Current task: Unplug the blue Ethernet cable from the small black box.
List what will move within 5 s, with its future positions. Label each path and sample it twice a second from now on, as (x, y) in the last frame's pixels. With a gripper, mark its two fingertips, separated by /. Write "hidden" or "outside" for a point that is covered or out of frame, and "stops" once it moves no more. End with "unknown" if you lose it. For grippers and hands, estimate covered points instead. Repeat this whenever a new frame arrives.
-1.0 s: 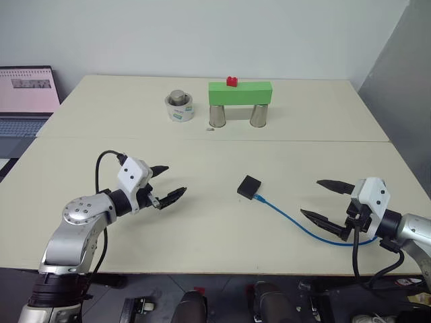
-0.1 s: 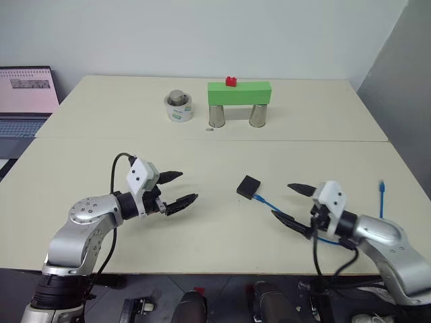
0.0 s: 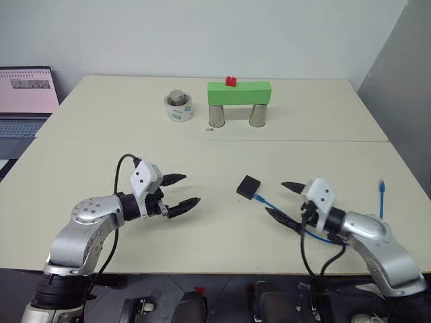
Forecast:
small black box: (249, 187) (249, 187) (246, 189) (219, 194) (212, 192) (213, 192) (217, 193) (220, 195) (220, 196) (220, 199) (214, 201)
blue Ethernet cable: (330, 225) (330, 225) (330, 225) (319, 213) (310, 209) (311, 209) (313, 211) (315, 212) (315, 213) (316, 216) (323, 217)
left gripper: (187, 176)/(201, 199) (190, 178)/(203, 202) (196, 181)/(209, 202) (207, 184)/(217, 199) (215, 188)/(218, 196) (216, 189)/(218, 197) (219, 190)/(220, 198) (222, 193)/(222, 201) (222, 194)/(222, 202) (222, 197)/(222, 205) (216, 200)/(215, 207)
right gripper: (281, 184)/(265, 207) (263, 193)/(253, 208) (257, 196)/(255, 200) (234, 194)/(236, 201) (228, 190)/(230, 197) (230, 189)/(229, 200) (233, 189)/(230, 205) (234, 191)/(230, 208) (233, 197)/(230, 207) (234, 202)/(233, 208) (249, 198)/(248, 204)

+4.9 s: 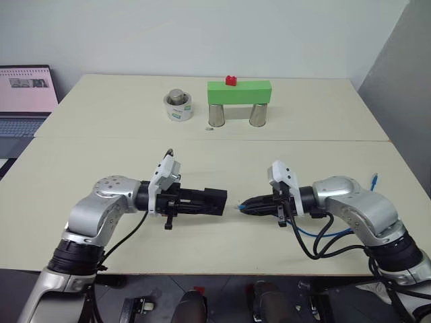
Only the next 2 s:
small black box: (215, 202) (210, 198) (193, 174) (166, 157) (156, 157)
blue Ethernet cable: (318, 219) (344, 209) (356, 206) stops
left gripper: (218, 201)/(216, 208) (212, 196)/(212, 204) (193, 171)/(197, 178) (163, 154)/(172, 157) (148, 157)/(167, 161)
right gripper: (241, 205)/(240, 211) (282, 172)/(279, 177) (296, 152)/(284, 166) (260, 164)/(249, 186) (253, 169)/(243, 192)

